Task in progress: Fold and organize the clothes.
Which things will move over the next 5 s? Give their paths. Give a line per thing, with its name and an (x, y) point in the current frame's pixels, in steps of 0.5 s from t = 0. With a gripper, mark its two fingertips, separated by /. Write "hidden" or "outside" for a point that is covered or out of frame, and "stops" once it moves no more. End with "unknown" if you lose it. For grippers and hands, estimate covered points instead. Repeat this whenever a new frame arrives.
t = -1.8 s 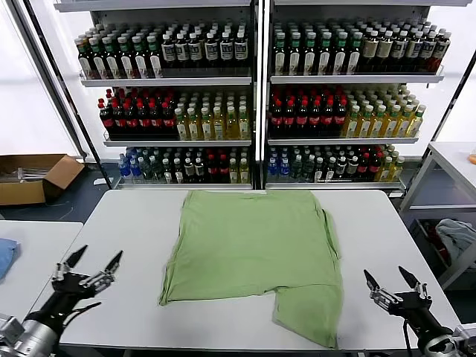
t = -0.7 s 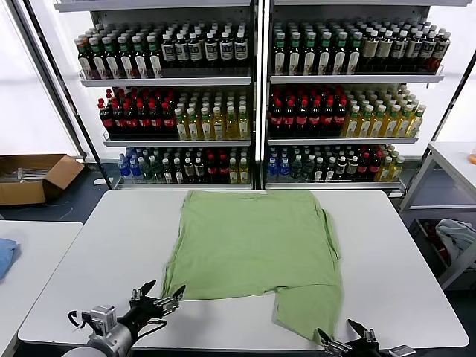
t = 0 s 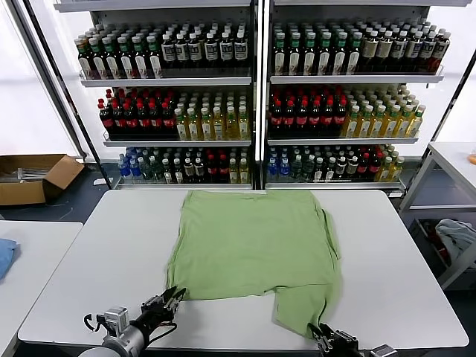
green polo shirt: (257, 251) (257, 250) (255, 254) (253, 258) (250, 258) (245, 255) (244, 254) (244, 254) (244, 254) (245, 250) (249, 245)
robot's left gripper: (175, 289)/(183, 290) (181, 290)/(183, 290) (176, 283)/(177, 283) (170, 288)/(171, 288) (169, 264)/(170, 264) (172, 242)/(173, 242) (162, 280)/(176, 281) (149, 319)/(178, 323) (161, 324)/(172, 326) (165, 312)/(167, 312) (168, 277)/(169, 277)
robot's right gripper: (315, 326)/(312, 327) (307, 315)/(305, 315) (314, 315)/(312, 316) (316, 311)/(315, 312) (321, 274)/(319, 275) (327, 249)/(326, 249) (327, 252)/(325, 252) (327, 253)/(326, 253) (327, 254)/(326, 254) (327, 251)/(326, 252) (328, 246)/(327, 246)

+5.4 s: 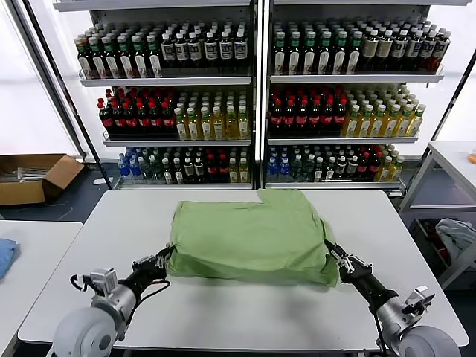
green polo shirt: (252, 240) (252, 238) (251, 237) (251, 237) (250, 240) (245, 255) (241, 272) (239, 277) stops
robot's left gripper: (171, 248)/(173, 248) (167, 234)/(170, 234) (154, 243)/(173, 244) (165, 263)/(184, 265) (173, 268)/(178, 269) (160, 284)/(162, 284) (144, 315)/(147, 315) (128, 299)/(149, 302) (137, 250)/(164, 256) (147, 230)/(170, 235) (149, 232)/(171, 236)
robot's right gripper: (330, 240)/(329, 240) (328, 231)/(322, 232) (340, 248)/(318, 252) (336, 269)/(320, 272) (328, 274)/(326, 275) (329, 289)/(327, 289) (334, 307)/(328, 309) (343, 265)/(320, 270) (318, 217)/(295, 223) (303, 203)/(282, 209) (295, 207)/(275, 213)

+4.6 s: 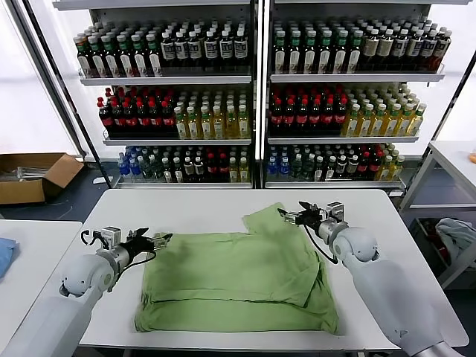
robot's left gripper: (148, 229)/(171, 234) (150, 234)/(172, 238) (158, 240)/(168, 242) (164, 239)/(166, 240) (159, 228)/(161, 228) (154, 236)/(156, 237) (153, 260)/(155, 260) (157, 265)/(158, 266) (156, 261)/(157, 262) (154, 258)/(155, 258) (151, 256)/(152, 256)
robot's right gripper: (301, 203)/(281, 209) (293, 208)/(273, 214) (284, 212)/(275, 215) (280, 208)/(279, 208) (284, 203)/(283, 203) (292, 225)/(290, 225) (310, 247)/(305, 248) (305, 230)/(286, 232) (291, 229)/(275, 230) (284, 227)/(282, 227) (287, 225)/(285, 225)

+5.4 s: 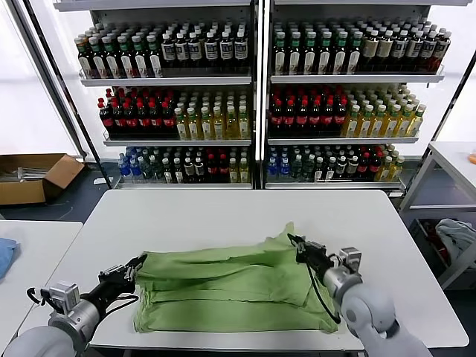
green polo shirt: (239, 286) (240, 295) (241, 300) (241, 300) (241, 300) (230, 298) (180, 291) (142, 281) (154, 286) (165, 291) (165, 291)
robot's left gripper: (144, 256)/(146, 257) (139, 280)/(141, 280) (115, 294)/(134, 295) (118, 308)/(150, 303) (138, 315)/(156, 310) (149, 306)/(151, 306) (89, 271)/(91, 271) (63, 235)/(66, 235) (151, 257)/(153, 258) (199, 290)/(215, 295) (157, 262)/(188, 269)
robot's right gripper: (294, 236)/(292, 236) (320, 274)/(316, 274) (354, 258)/(334, 260) (387, 255)/(357, 256) (392, 252)/(361, 254) (392, 249)/(362, 251) (393, 242)/(362, 244) stops

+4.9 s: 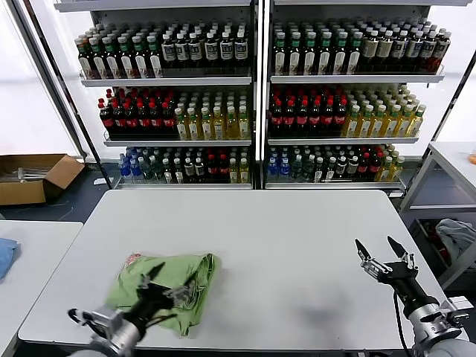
green polo shirt: (165, 291) (165, 291) (165, 291) (167, 291) (155, 287) (96, 272) (58, 260) (115, 274) (162, 284) (189, 286) (189, 286)
robot's left gripper: (175, 271)/(204, 279) (105, 254)/(136, 253) (113, 268)/(142, 265) (127, 277)/(145, 274) (134, 275)/(137, 274) (81, 261)/(84, 260) (19, 231)/(24, 230) (130, 258)/(134, 257) (193, 262)/(197, 261) (200, 253)/(219, 247) (141, 234)/(170, 228)
robot's right gripper: (392, 240)/(361, 242) (380, 240)/(350, 242) (382, 241)/(352, 243) (380, 240)/(350, 243) (384, 241)/(354, 243) (382, 239)/(352, 241) (379, 238)/(350, 239) (386, 239)/(355, 240) (377, 241)/(346, 243) (350, 247)/(321, 252) (277, 271)/(252, 281)

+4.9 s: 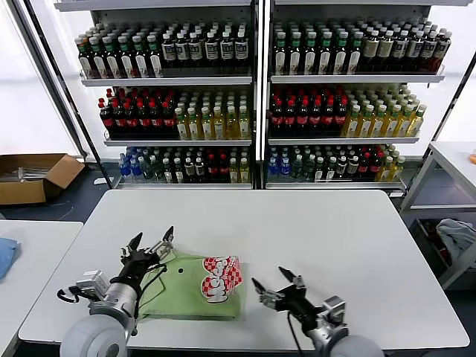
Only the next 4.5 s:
green polo shirt: (189, 286) (187, 286) (214, 282) (240, 278) (246, 277) stops
robot's left gripper: (152, 238)/(180, 232) (116, 229)/(148, 223) (110, 230)/(141, 223) (110, 233)/(142, 225) (114, 234)/(145, 227) (114, 236)/(146, 229) (113, 237)/(145, 230) (110, 240)/(142, 232) (109, 238)/(141, 231) (106, 234)/(138, 231)
robot's right gripper: (291, 265)/(265, 274) (243, 283)/(225, 294) (234, 286)/(230, 289) (283, 271)/(280, 274) (313, 261)/(296, 272) (288, 256)/(264, 267) (277, 250)/(253, 261) (257, 254)/(232, 266) (263, 237)/(237, 249) (324, 218)/(295, 225)

